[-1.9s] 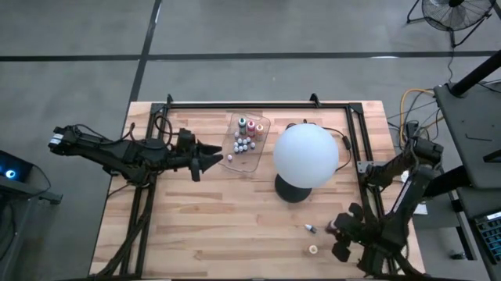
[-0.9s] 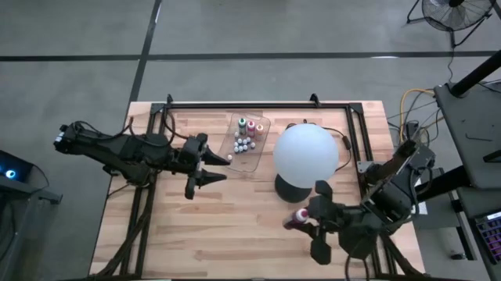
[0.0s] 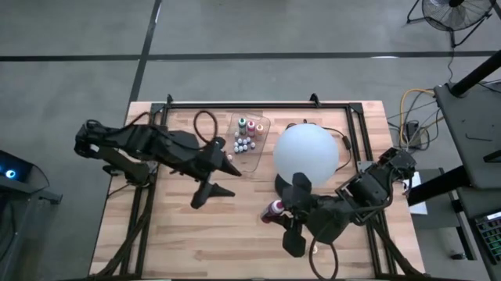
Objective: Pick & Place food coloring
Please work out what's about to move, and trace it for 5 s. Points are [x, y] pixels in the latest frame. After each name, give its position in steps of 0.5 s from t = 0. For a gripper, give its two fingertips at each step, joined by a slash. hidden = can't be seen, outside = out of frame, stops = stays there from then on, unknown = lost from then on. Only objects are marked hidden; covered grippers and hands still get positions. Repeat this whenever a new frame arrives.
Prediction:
purple food coloring bottle: [272, 212] [269, 215] [260, 214] [252, 211] [249, 211] [249, 212] [249, 211] [247, 206] [241, 187] [237, 158] [237, 148]
robot's left gripper: [240, 176]/[236, 194] [256, 191]/[251, 209] [256, 192]/[251, 210] [255, 188]/[252, 206] [255, 196]/[250, 214] [256, 202]/[253, 218] [255, 204]/[254, 211] [253, 200]/[253, 208] [239, 179]/[240, 186] [234, 154]/[236, 160] [239, 143]/[241, 148]
robot's right gripper: [267, 218]/[268, 211] [265, 218]/[267, 211] [256, 220]/[257, 214] [248, 216]/[250, 210] [244, 215]/[246, 210] [245, 217]/[247, 211] [245, 216]/[247, 210] [250, 220]/[255, 206] [273, 234]/[274, 212] [309, 219]/[309, 195] [315, 208]/[317, 184]

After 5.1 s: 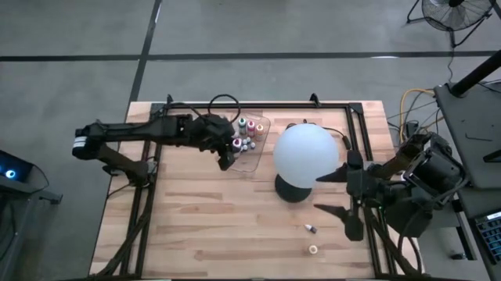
purple food coloring bottle: [237, 147] [240, 146] [247, 147] [252, 149] stops
robot's left gripper: [238, 143]/[240, 148] [240, 141]/[242, 146] [249, 142]/[251, 146] [255, 144]/[257, 149] [253, 143]/[255, 148] [252, 141]/[256, 151] [239, 129]/[245, 140] [233, 151]/[239, 160] [241, 174]/[247, 183] [253, 200]/[259, 210] [254, 214]/[260, 224]
robot's right gripper: [314, 206]/[316, 182] [323, 174]/[330, 153] [330, 163]/[337, 144] [330, 163]/[337, 144] [330, 163]/[336, 145] [330, 164]/[336, 145] [331, 174]/[336, 154] [332, 225]/[333, 199] [338, 248]/[342, 225] [332, 258]/[336, 238] [330, 245]/[337, 228]

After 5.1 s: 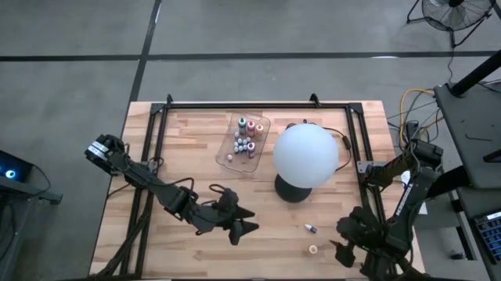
small dark dropper bottle with white cap: [311, 229] [311, 229] [311, 229] [311, 229] [311, 228] [313, 228] [315, 230] [312, 234] [284, 232] [269, 231] [260, 231]
robot's left gripper: [255, 215]/[260, 226] [256, 218]/[260, 230] [256, 219]/[260, 230] [255, 219]/[260, 230] [256, 219]/[260, 229] [255, 220]/[260, 230] [256, 216]/[258, 229] [247, 208]/[247, 225] [241, 202]/[240, 221] [254, 217]/[252, 237] [264, 223]/[263, 243]
robot's right gripper: [330, 241]/[337, 224] [321, 237]/[329, 222] [313, 237]/[320, 221] [311, 235]/[318, 220] [311, 233]/[316, 220] [314, 232]/[315, 228] [320, 234]/[321, 231] [311, 238]/[312, 235] [285, 236]/[286, 232] [266, 237]/[267, 233] [261, 235]/[262, 230]

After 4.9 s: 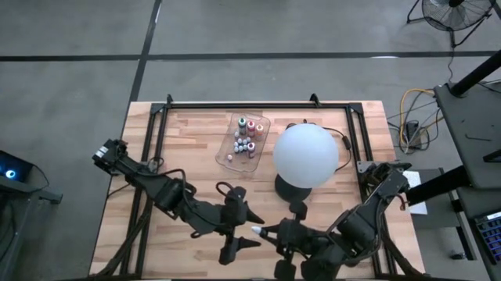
small dark dropper bottle with white cap: [260, 231] [260, 231] [260, 230] [260, 229] [260, 227] [255, 216] [242, 193] [232, 149] [231, 141] [231, 137] hidden
robot's left gripper: [263, 224]/[262, 243] [266, 221]/[266, 239] [263, 221]/[263, 233] [263, 223]/[263, 231] [263, 226]/[263, 229] [259, 222]/[259, 226] [245, 194]/[246, 196] [230, 154]/[231, 156] [220, 140]/[221, 142] [226, 142]/[227, 143] [227, 139]/[228, 140]
robot's right gripper: [261, 235]/[262, 231] [261, 235]/[262, 231] [261, 234]/[263, 230] [262, 234]/[263, 230] [261, 234]/[263, 229] [266, 246]/[270, 228] [301, 279]/[299, 253] outside/[323, 253] [323, 259]/[325, 232] [321, 252]/[325, 227] [317, 248]/[322, 224]

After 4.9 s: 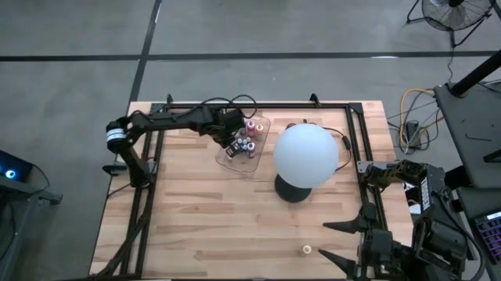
robot's left gripper: [227, 139]/[228, 140] [229, 145]/[230, 146] [230, 148]/[232, 150] [230, 144]/[235, 150] [235, 135]/[242, 143] [241, 139]/[248, 149] [238, 166]/[245, 178] [235, 196]/[244, 210] [235, 212]/[242, 228] [240, 228]/[246, 244] [240, 227]/[245, 244]
robot's right gripper: [318, 249]/[322, 224] [314, 244]/[319, 221] [315, 243]/[319, 220] [316, 241]/[321, 218] [319, 239]/[323, 216] [328, 242]/[332, 219] [326, 252]/[330, 224] [328, 268]/[333, 241] outside/[344, 257] [319, 276]/[324, 254] [307, 269]/[314, 250]

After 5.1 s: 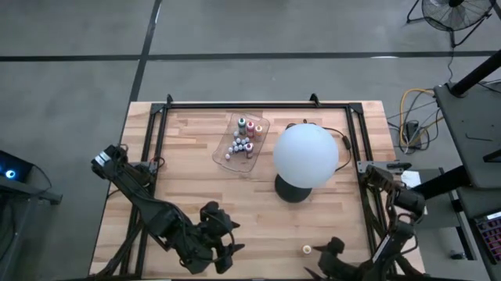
gold food coloring bottle: [305, 251] [305, 251] [305, 252] [301, 266] [301, 275] [288, 266] [267, 249] [246, 230] [243, 226] stops
robot's left gripper: [240, 227]/[245, 244] [238, 225]/[243, 243] [238, 225]/[242, 243] [240, 223]/[245, 241] [243, 222]/[247, 240] [247, 212]/[247, 231] [246, 214]/[244, 235] [244, 222]/[239, 242] [248, 215]/[244, 234] [249, 212]/[247, 226] [248, 216]/[247, 225]
robot's right gripper: [304, 268]/[312, 249] [298, 260]/[306, 243] [297, 257]/[304, 244] [299, 267]/[300, 261] [299, 274]/[300, 268] [290, 271]/[290, 264] [257, 243]/[259, 237] [244, 235]/[246, 228] [241, 229]/[244, 223] stops

